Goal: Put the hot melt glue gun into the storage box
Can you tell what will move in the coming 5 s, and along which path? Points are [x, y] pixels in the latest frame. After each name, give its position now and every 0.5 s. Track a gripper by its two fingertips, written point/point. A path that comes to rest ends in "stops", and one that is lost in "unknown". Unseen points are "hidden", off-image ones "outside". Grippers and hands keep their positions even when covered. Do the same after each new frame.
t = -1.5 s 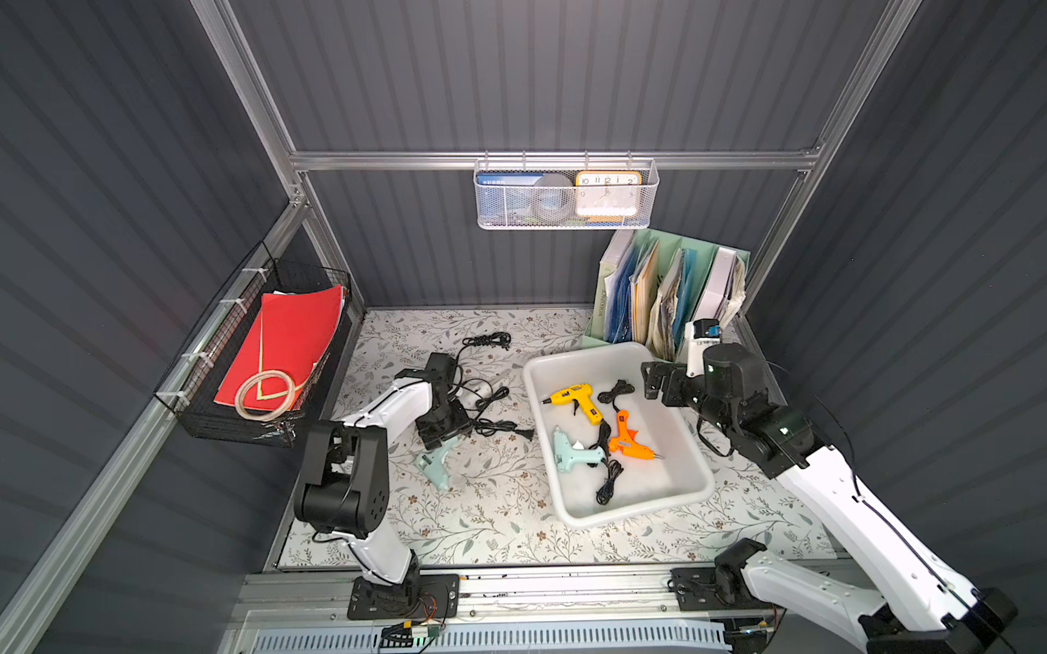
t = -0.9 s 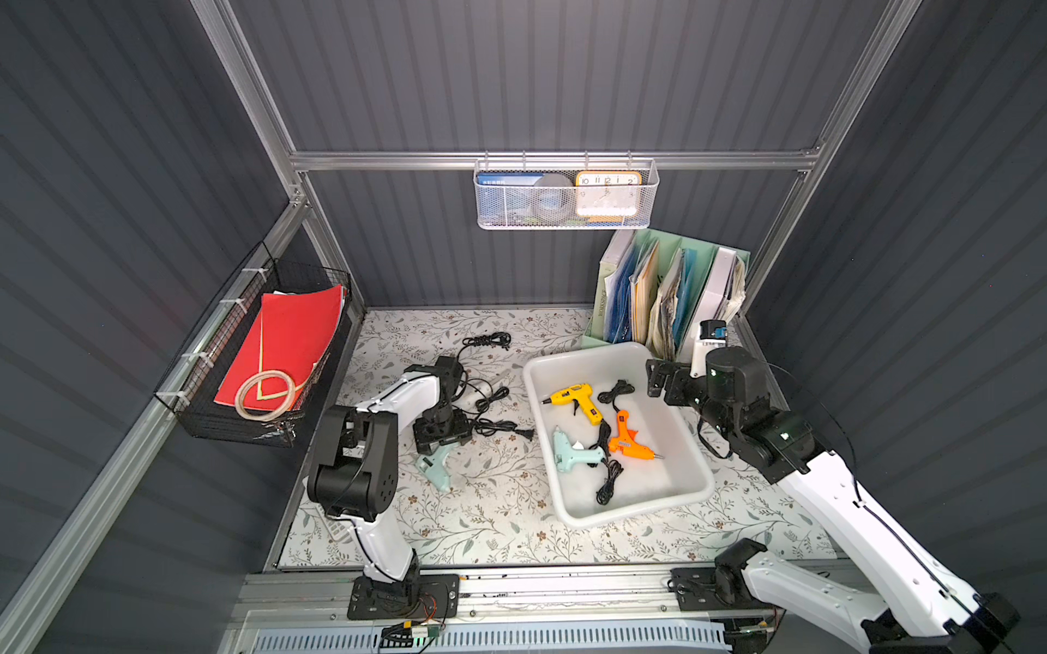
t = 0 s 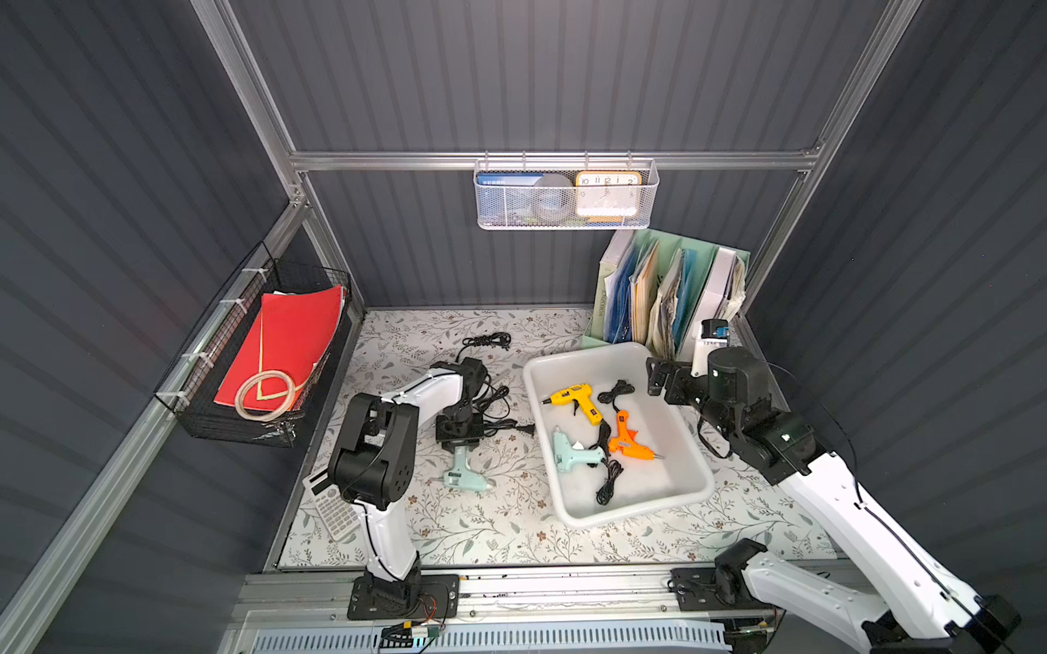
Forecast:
mint green glue gun: [463, 473] [466, 473] [469, 473] [476, 455] [490, 407] [505, 365] [515, 334] [522, 320] [529, 318] [534, 320] [569, 319]
robot's left gripper: [456, 451]/[469, 450] [459, 453]/[480, 450] [461, 454]/[470, 453] [463, 434]/[472, 432] [465, 384]/[475, 380] [479, 348]/[487, 342] [491, 310]/[498, 305] [503, 306]/[509, 300] [507, 303]/[512, 297] [511, 304]/[519, 295] [499, 297]/[523, 276]
robot's right gripper: [649, 359]/[694, 360] [648, 357]/[694, 357] [648, 357]/[694, 357] [638, 363]/[682, 363] [592, 377]/[624, 369] [546, 378]/[565, 365] [532, 348]/[546, 335] [524, 333]/[535, 321] [527, 322]/[533, 316] [532, 323]/[538, 318] [551, 324]/[557, 319]

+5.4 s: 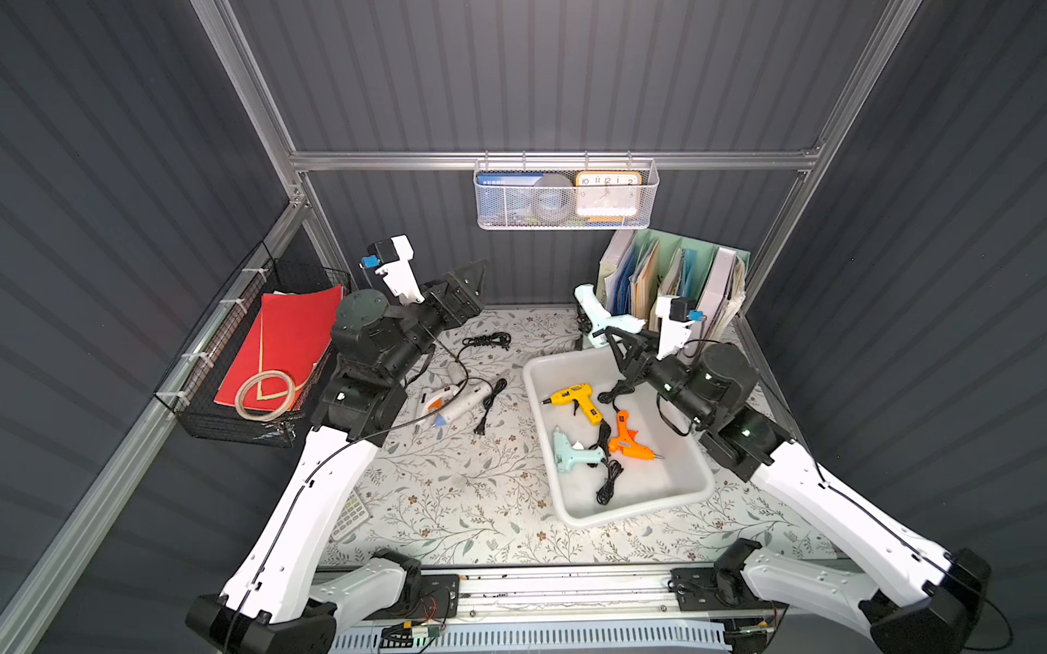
mint green glue gun: [604, 317] [636, 356] [654, 358] [654, 373] [666, 428] [650, 448] [640, 455] [634, 461] stops
robot's left gripper: [455, 277]/[486, 264] [428, 315]/[465, 293] [414, 335]/[447, 310] [414, 342]/[446, 316] [403, 344]/[435, 317] [393, 345]/[426, 318] [387, 352]/[420, 323] [383, 354]/[417, 326] [398, 367]/[435, 347] [411, 400]/[443, 388] [412, 406]/[445, 399]
robot's right gripper: [607, 329]/[616, 326] [640, 366]/[650, 364] [653, 365]/[665, 364] [651, 381]/[663, 378] [658, 423]/[669, 418] [643, 443]/[652, 437] [632, 451]/[640, 445] [604, 462]/[624, 450] [607, 423]/[650, 410] [636, 381]/[683, 383] [635, 373]/[681, 377]

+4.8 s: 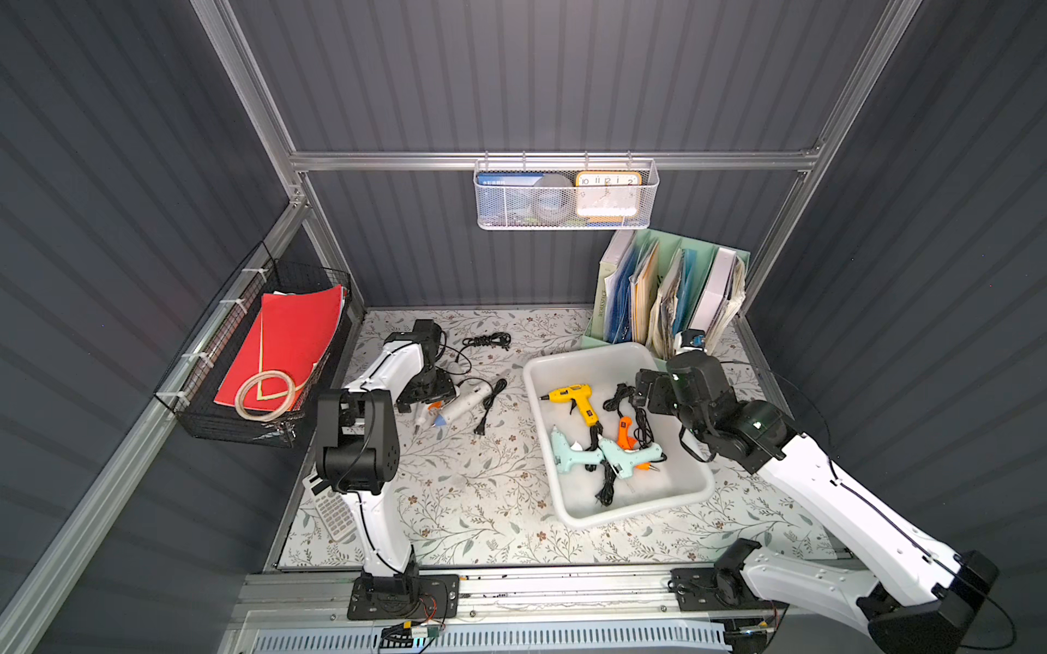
robot's left gripper: [411, 409]/[443, 400] [414, 405]/[451, 398] [415, 411]/[449, 400] [409, 409]/[443, 396] [405, 392]/[433, 364] [440, 388]/[454, 359] [449, 383]/[456, 360] [452, 385]/[457, 367] [453, 380]/[455, 372] [443, 370]/[447, 361] [459, 329]/[467, 324]
robot's right gripper: [637, 374]/[683, 378] [633, 372]/[679, 375] [633, 371]/[679, 373] [630, 370]/[676, 373] [628, 369]/[674, 371] [623, 376]/[667, 376] [625, 372]/[670, 373] [626, 372]/[671, 373] [627, 370]/[671, 370] [616, 359]/[660, 358] [588, 320]/[622, 319]

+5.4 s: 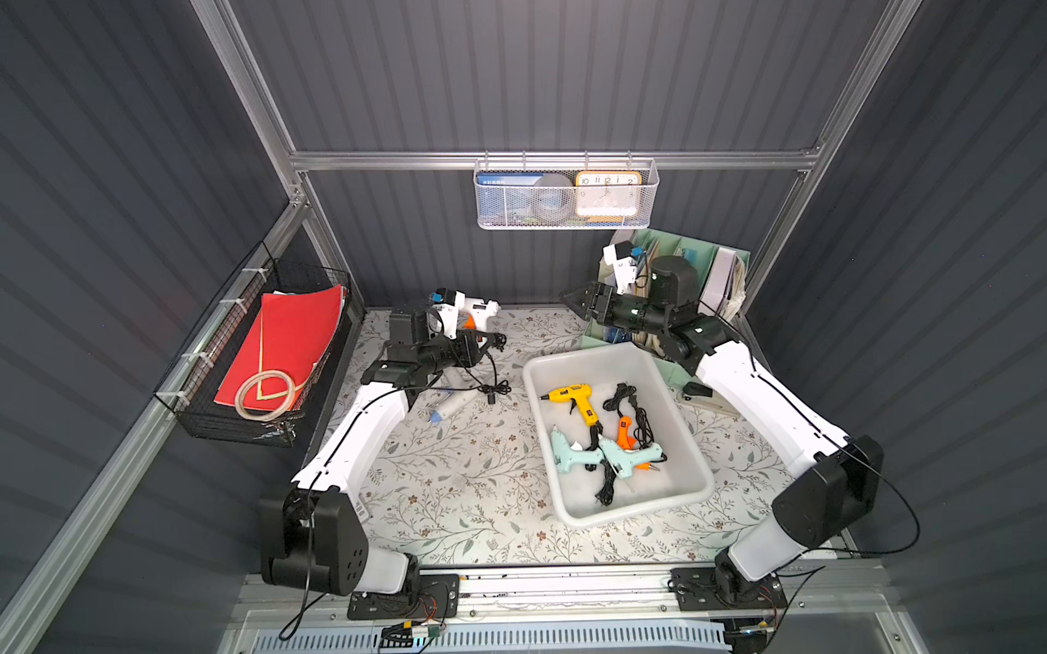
small white glue gun with orange trigger: [478, 314] [496, 319] [499, 322] [507, 317] [562, 277] [580, 307] [598, 338] [600, 361] [600, 399] [608, 406] [610, 407]
robot's left gripper: [484, 339]/[492, 339] [497, 344]/[504, 349] [500, 349]/[507, 354] [493, 343]/[512, 359] [446, 309]/[484, 331] [393, 324]/[437, 314] [386, 338]/[426, 318] [397, 345]/[437, 325] [405, 385]/[440, 364] [420, 399]/[450, 380] [425, 378]/[447, 362]
robot's right gripper: [560, 296]/[576, 297] [516, 309]/[528, 313] [497, 317]/[506, 319] [496, 323]/[500, 324] [564, 269]/[569, 269] [624, 282]/[631, 282] [613, 340]/[620, 342] [595, 351]/[602, 354] [598, 384]/[605, 386] [606, 387]/[630, 392] [619, 355]/[659, 356]

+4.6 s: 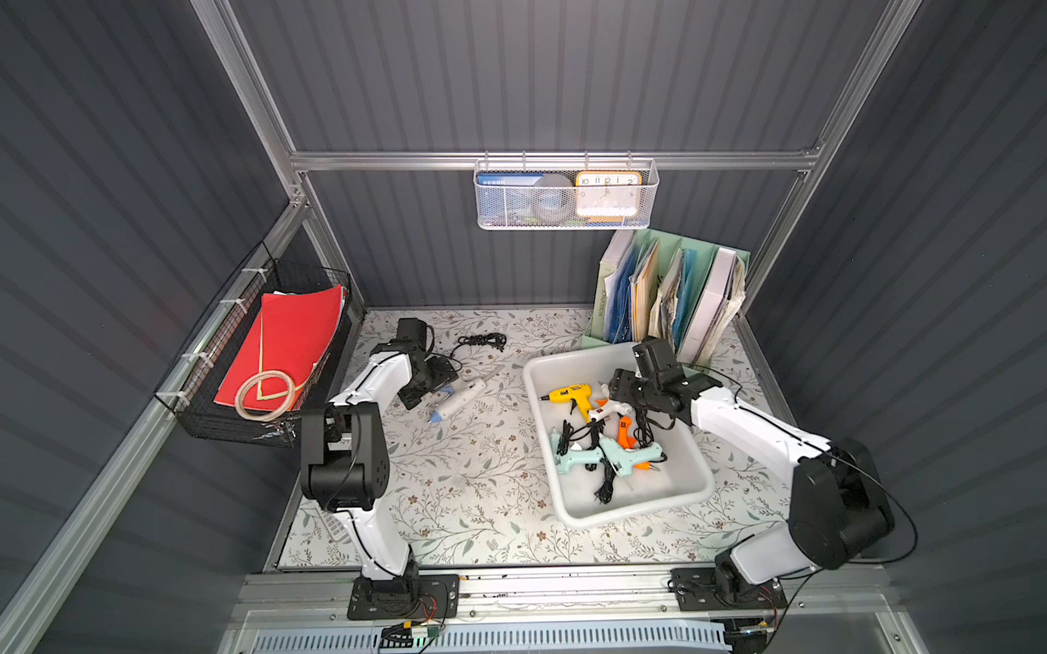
large white glue gun with blue tip: [455, 396] [455, 396] [455, 396] [455, 396] [455, 397] [454, 394] [456, 372] [477, 360] [489, 351] [497, 351] [541, 327]
robot's left gripper: [421, 399]/[450, 379] [427, 374]/[447, 360] [440, 375]/[459, 362] [444, 374]/[455, 367] [441, 382]/[456, 375] [442, 383]/[452, 378] [433, 346]/[442, 336] [461, 344]/[468, 333] [471, 327]/[477, 315] [474, 330]/[482, 315] [442, 305]/[464, 278]
robot's right gripper: [610, 381]/[637, 386] [618, 348]/[659, 348] [609, 347]/[649, 344] [605, 351]/[645, 346] [605, 351]/[645, 347] [595, 355]/[633, 348] [543, 368]/[571, 360] [497, 353]/[518, 344] [484, 343]/[503, 336] [483, 337]/[494, 333] [532, 313]/[545, 310]

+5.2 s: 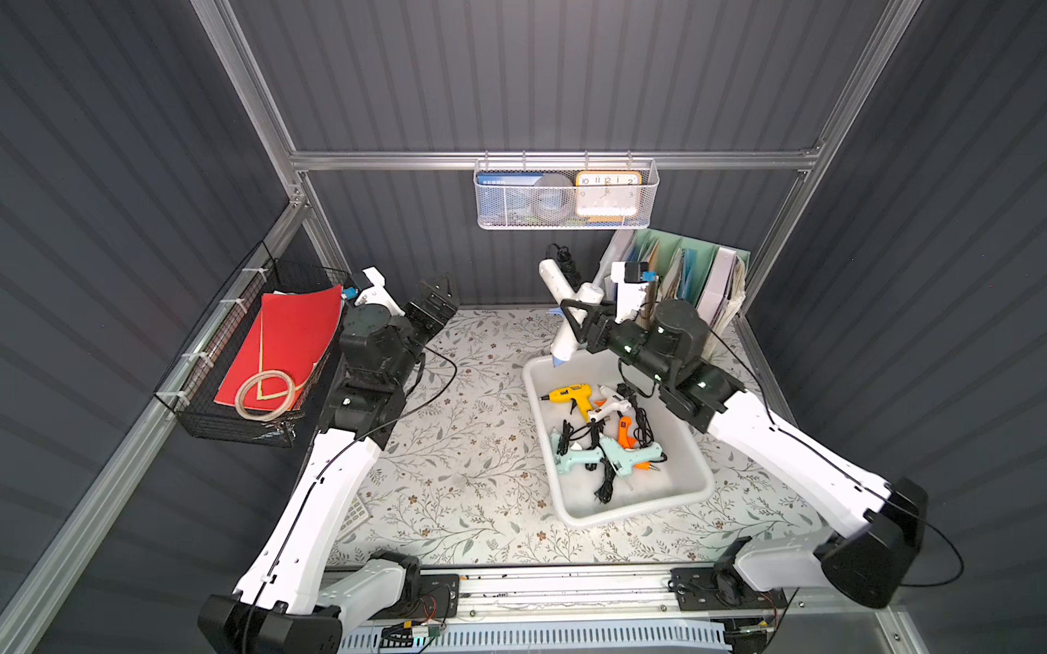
large white glue gun with blue tip: [568, 311] [602, 376] [584, 408] [583, 423] stops
robot's left gripper: [425, 303]/[450, 276] [421, 315]/[449, 288] [427, 316]/[456, 289] [424, 314]/[453, 287] [411, 327]/[443, 299] [394, 342]/[429, 314] [389, 363]/[429, 342] [401, 387]/[441, 377] [390, 399]/[429, 389] stops
robot's right gripper: [562, 303]/[577, 298] [602, 360]/[616, 356] [572, 398]/[586, 397] [571, 396]/[585, 397] [581, 404]/[607, 406] [612, 378]/[654, 381] [716, 362]/[764, 381] [753, 408]/[795, 437] [733, 401]/[775, 424] [717, 393]/[758, 410] [697, 392]/[735, 403]

